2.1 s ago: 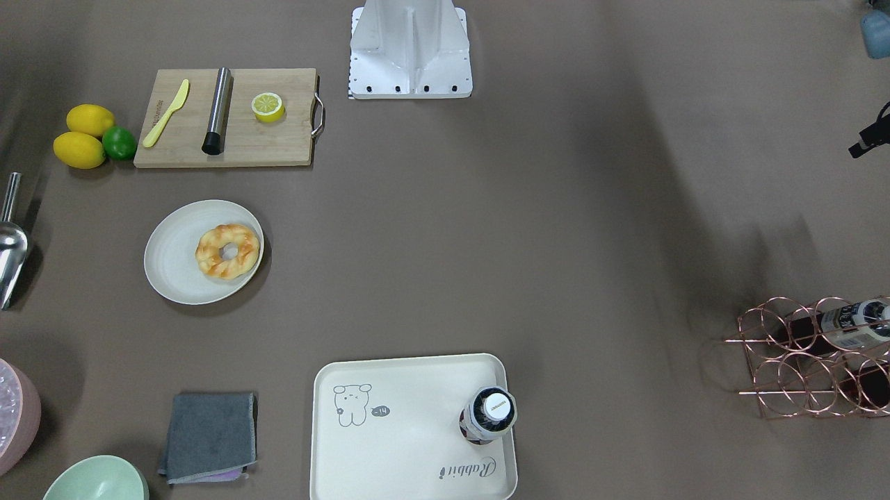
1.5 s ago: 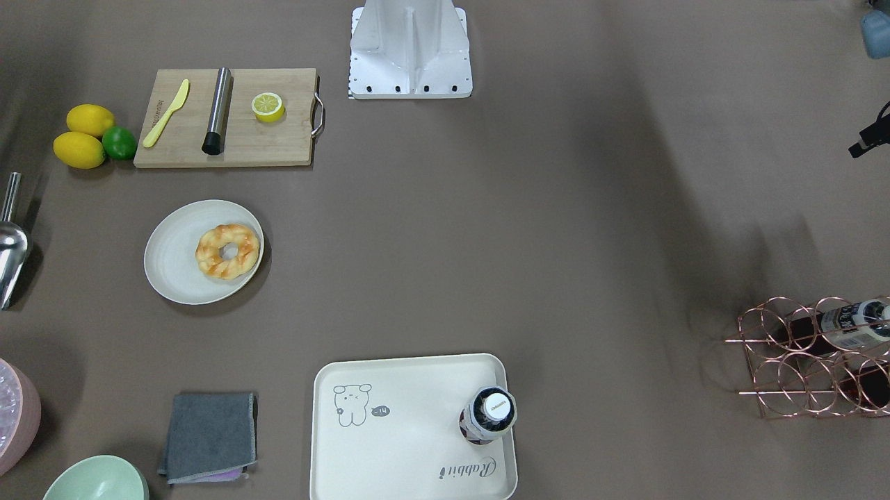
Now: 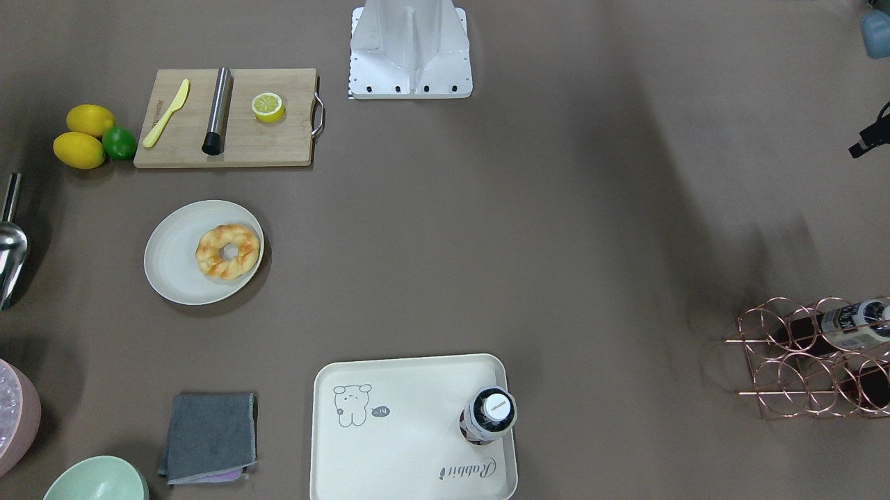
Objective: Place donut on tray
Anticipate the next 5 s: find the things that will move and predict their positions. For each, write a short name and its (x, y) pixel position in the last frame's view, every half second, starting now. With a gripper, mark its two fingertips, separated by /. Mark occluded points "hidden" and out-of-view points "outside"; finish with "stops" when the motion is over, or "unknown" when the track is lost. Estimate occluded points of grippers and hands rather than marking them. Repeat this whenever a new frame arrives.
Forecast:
white round plate: (204, 251) (204, 251) (204, 251) (204, 251) (204, 251) (204, 251) (204, 251) (211, 250) (220, 247) (238, 260) (265, 285)
golden glazed donut: (228, 251) (228, 251) (228, 251) (228, 251) (228, 251) (228, 251) (228, 251) (234, 249) (243, 246) (263, 259) (291, 285)
robot's right gripper: outside (102, 274)/(49, 277) (160, 262)/(109, 263) (153, 256)/(109, 255) (163, 255)/(122, 253) (163, 250)/(129, 247) (166, 250)/(149, 247) (164, 248)/(153, 246) (169, 243)/(168, 243) (176, 246)/(175, 246) (209, 277)/(208, 277)

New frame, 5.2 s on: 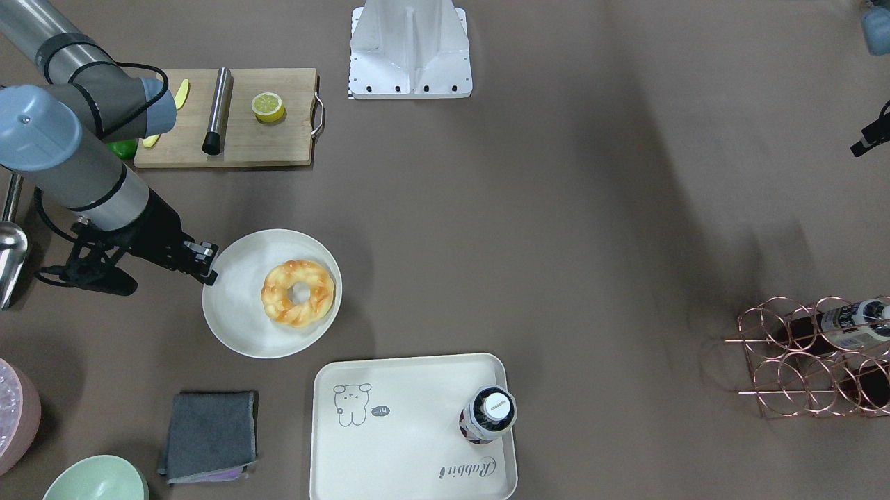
white round plate: (273, 293) (316, 343) (355, 386) (367, 398) (378, 410) stops
golden glazed donut: (299, 293) (342, 344) (380, 389) (390, 401) (401, 413) stops
robot's right gripper: (222, 293)/(221, 293) (267, 341)/(266, 341) (312, 369)/(310, 368) (325, 384)/(324, 383) (340, 386)/(308, 375) (301, 362)/(248, 352) (192, 310)/(137, 307) (33, 230)/outside outside outside outside

